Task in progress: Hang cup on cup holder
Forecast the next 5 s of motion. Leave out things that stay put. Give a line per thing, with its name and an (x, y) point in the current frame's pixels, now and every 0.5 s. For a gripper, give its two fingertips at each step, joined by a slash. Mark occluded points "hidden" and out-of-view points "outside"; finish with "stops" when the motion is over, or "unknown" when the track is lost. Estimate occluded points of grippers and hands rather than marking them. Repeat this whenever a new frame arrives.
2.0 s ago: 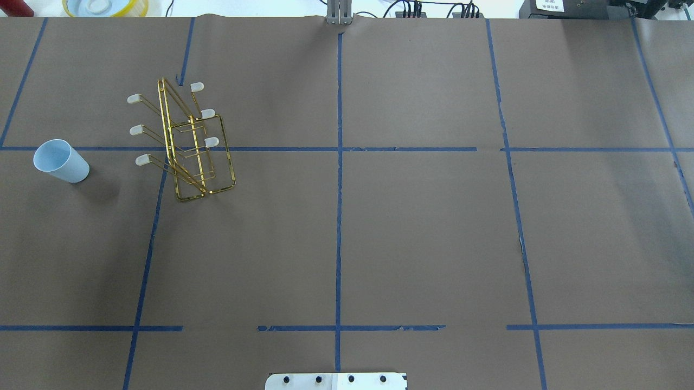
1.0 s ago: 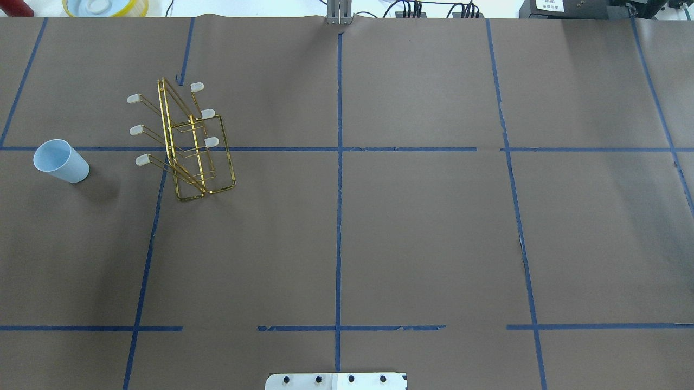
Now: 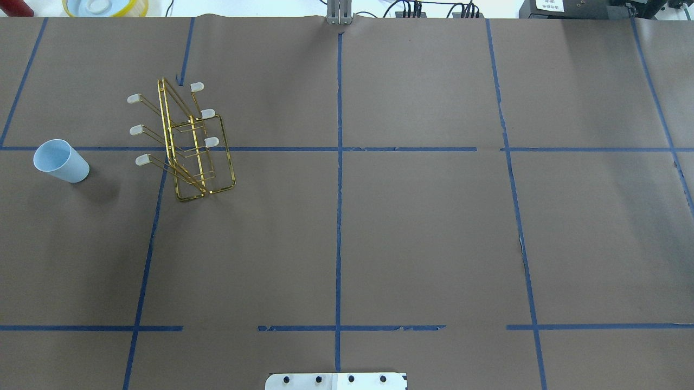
robot's left gripper: outside outside outside outside outside/(9, 88) outside/(19, 104) outside/(27, 119) outside/(37, 134) (10, 164)/(54, 157) (31, 173)/(74, 169) (38, 176)/(81, 172)

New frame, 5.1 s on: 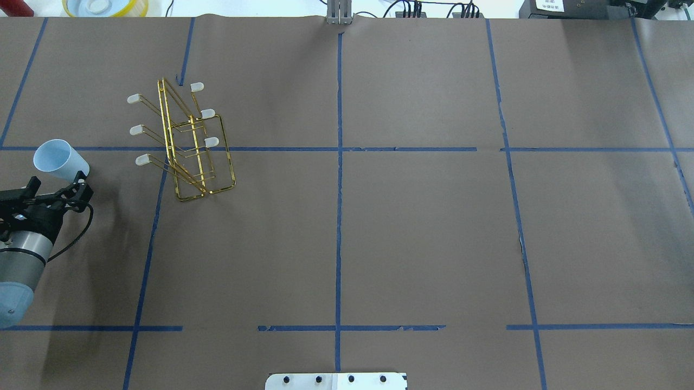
light blue cup: (61, 161) (58, 159) (57, 159) (56, 158) (56, 155) (58, 152) (58, 148) (48, 138) (37, 129) (33, 119) (31, 111)
robot's left gripper: (39, 177)/(82, 172) (34, 175)/(76, 170) (42, 166)/(82, 161) (42, 160)/(82, 153) (47, 153)/(86, 145) (50, 151)/(86, 145) (55, 146)/(83, 141) (33, 135)/(67, 135) (15, 121)/(54, 130) (15, 107)/(54, 125) (8, 88)/(40, 113)

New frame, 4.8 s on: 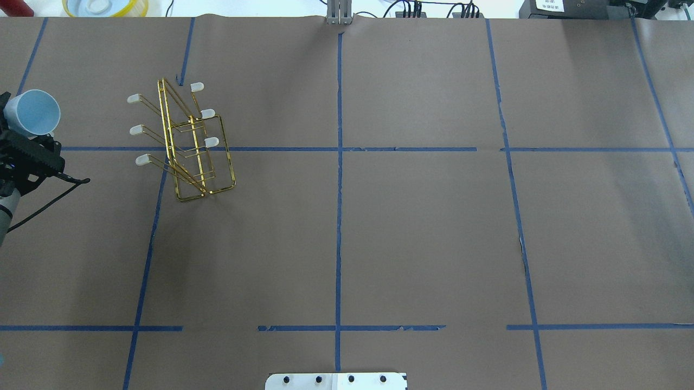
light blue cup: (33, 113) (30, 109) (35, 114) (56, 130) (85, 142) (107, 151) (124, 158) (135, 162) (144, 164) (152, 166) (157, 168)
robot's left gripper: (10, 95)/(46, 118) (5, 80)/(30, 106) (31, 84)/(38, 108) (60, 107)/(54, 124) (92, 119)/(79, 133) (119, 134)/(103, 146) (132, 140)/(115, 151) (143, 144)/(126, 154) (150, 146)/(132, 156) (155, 147)/(136, 158) (158, 148)/(134, 162)

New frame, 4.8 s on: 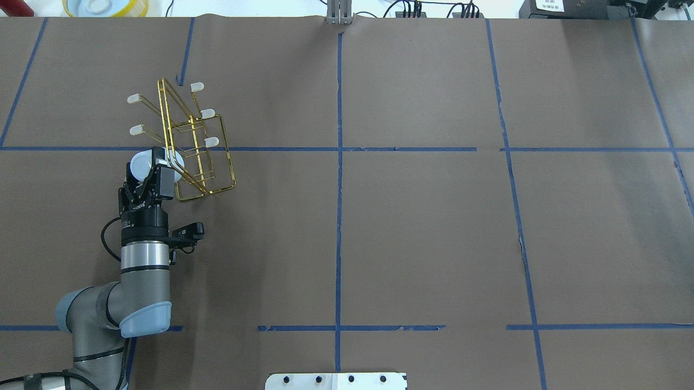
robot's left gripper: (158, 148)/(134, 162) (155, 146)/(132, 160) (132, 143)/(112, 158) (92, 138)/(85, 156) (46, 130)/(70, 153) (52, 138)/(100, 166) (76, 144)/(124, 173) (60, 139)/(104, 169) (11, 147)/(50, 175) outside outside

